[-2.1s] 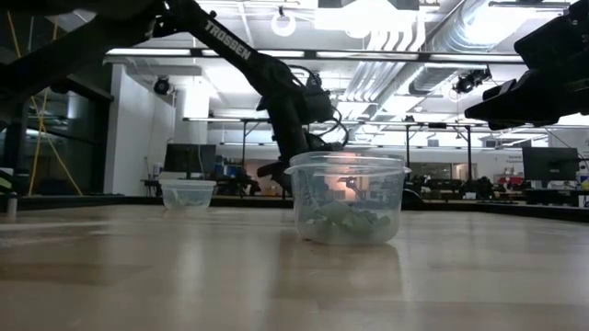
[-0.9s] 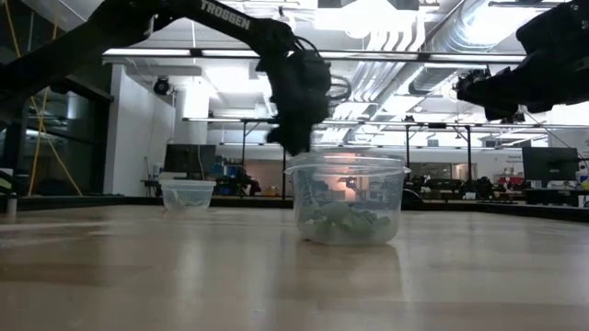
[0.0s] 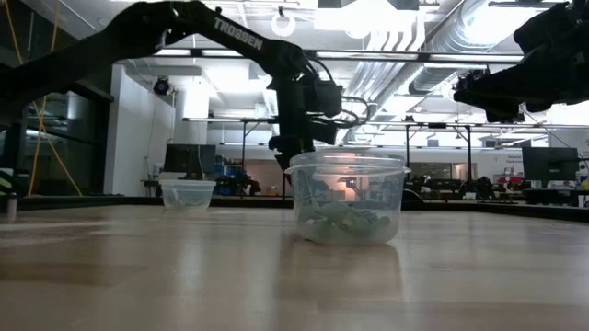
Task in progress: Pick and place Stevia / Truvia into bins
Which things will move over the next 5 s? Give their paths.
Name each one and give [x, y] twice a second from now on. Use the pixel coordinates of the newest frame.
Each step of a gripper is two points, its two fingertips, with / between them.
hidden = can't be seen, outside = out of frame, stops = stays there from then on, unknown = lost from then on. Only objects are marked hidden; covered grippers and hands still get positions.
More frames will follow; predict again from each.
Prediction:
pale green sweetener packet: [307, 204] [307, 204] [303, 204] [295, 204] [293, 203] [293, 203] [290, 204] [268, 170] [232, 143] [208, 155] [197, 181]
robot's left gripper: [300, 189]/[294, 190] [310, 198]/[318, 195] [306, 211]/[320, 209] [307, 212]/[316, 211] [297, 194]/[304, 195] [296, 199]/[301, 201] [291, 211]/[293, 213] [263, 164]/[264, 164] [260, 148]/[261, 147] [202, 162]/[203, 162] [197, 163]/[207, 159]

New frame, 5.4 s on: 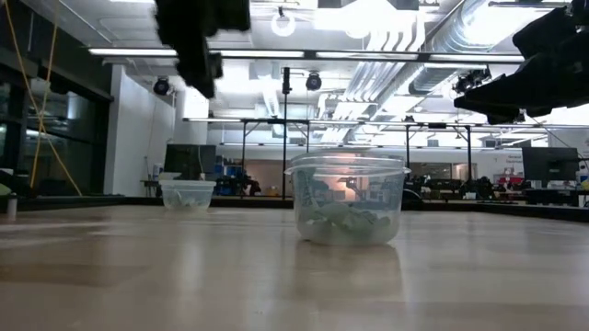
pale green sweetener packet: hidden hidden hidden hidden hidden [109, 163] [189, 124] [198, 154] [194, 196] stops
robot's left gripper: [212, 102]/[206, 82] [69, 115]/[4, 62] outside outside outside outside [182, 129]/[180, 129] [193, 157]/[193, 157] [200, 159]/[201, 158] [268, 120]/[266, 117] [197, 52]/[195, 50]
robot's right gripper: [465, 98]/[455, 104] [466, 103]/[456, 108] [466, 104]/[457, 109] [467, 105]/[457, 110] [467, 106]/[457, 111] [467, 107]/[457, 112] [466, 103]/[456, 108] [463, 103]/[455, 108] [456, 107]/[451, 111] [455, 106]/[450, 110] [452, 84]/[447, 89]

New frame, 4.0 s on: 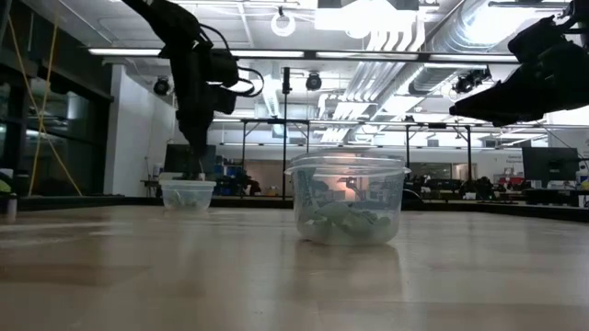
robot's left gripper: [200, 159]/[201, 158] [268, 120]/[266, 117] [197, 52]/[195, 50] [146, 40]/[145, 38] [139, 63]/[137, 62] [134, 79]/[132, 78] [142, 74]/[140, 73] stops
robot's right gripper: [456, 107]/[451, 111] [455, 106]/[450, 110] [452, 84]/[447, 89] [457, 57]/[450, 64] [454, 65]/[450, 68] [453, 76]/[453, 76] [455, 94]/[455, 94] [456, 97]/[456, 97] stops

